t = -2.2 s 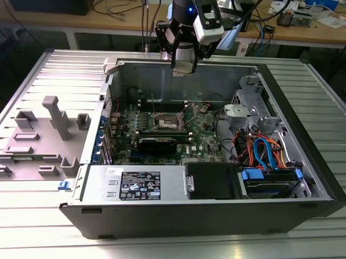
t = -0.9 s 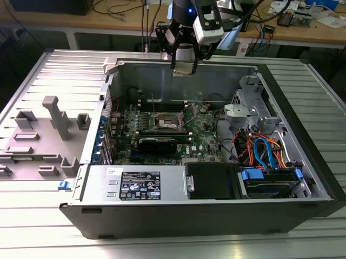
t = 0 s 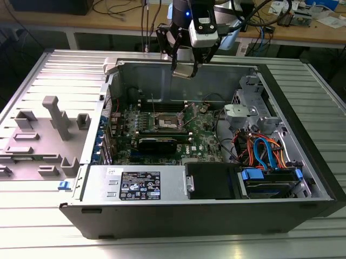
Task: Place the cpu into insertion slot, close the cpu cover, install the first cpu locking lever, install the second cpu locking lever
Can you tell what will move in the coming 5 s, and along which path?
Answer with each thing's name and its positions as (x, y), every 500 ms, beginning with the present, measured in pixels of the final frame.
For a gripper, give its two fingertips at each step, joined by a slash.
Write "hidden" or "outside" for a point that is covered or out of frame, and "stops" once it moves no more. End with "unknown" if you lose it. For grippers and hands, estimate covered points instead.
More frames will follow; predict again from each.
gripper: (193, 74)/(175, 70) (193, 74)/(175, 70) (193, 74)/(175, 70) (193, 75)/(176, 70) (193, 76)/(176, 70) (193, 77)/(177, 71) (192, 77)/(176, 71) (192, 79)/(176, 72) (192, 80)/(177, 73) (191, 82)/(178, 73) (191, 83)/(179, 75)

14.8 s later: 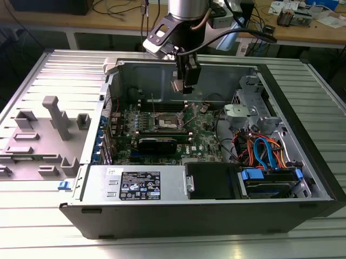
silver CPU chip: (181, 86) (181, 86) (181, 86) (181, 86) (179, 89) (178, 91) (176, 93) (175, 95) (174, 96) stops
gripper: (186, 92)/(182, 81) (186, 92)/(182, 81) (186, 92)/(182, 81) (186, 93)/(182, 82) (185, 95)/(182, 84) (183, 99)/(180, 87) (180, 100)/(177, 88) (180, 100)/(177, 89) (180, 100)/(177, 89) (179, 102)/(177, 91) (175, 106)/(174, 95)

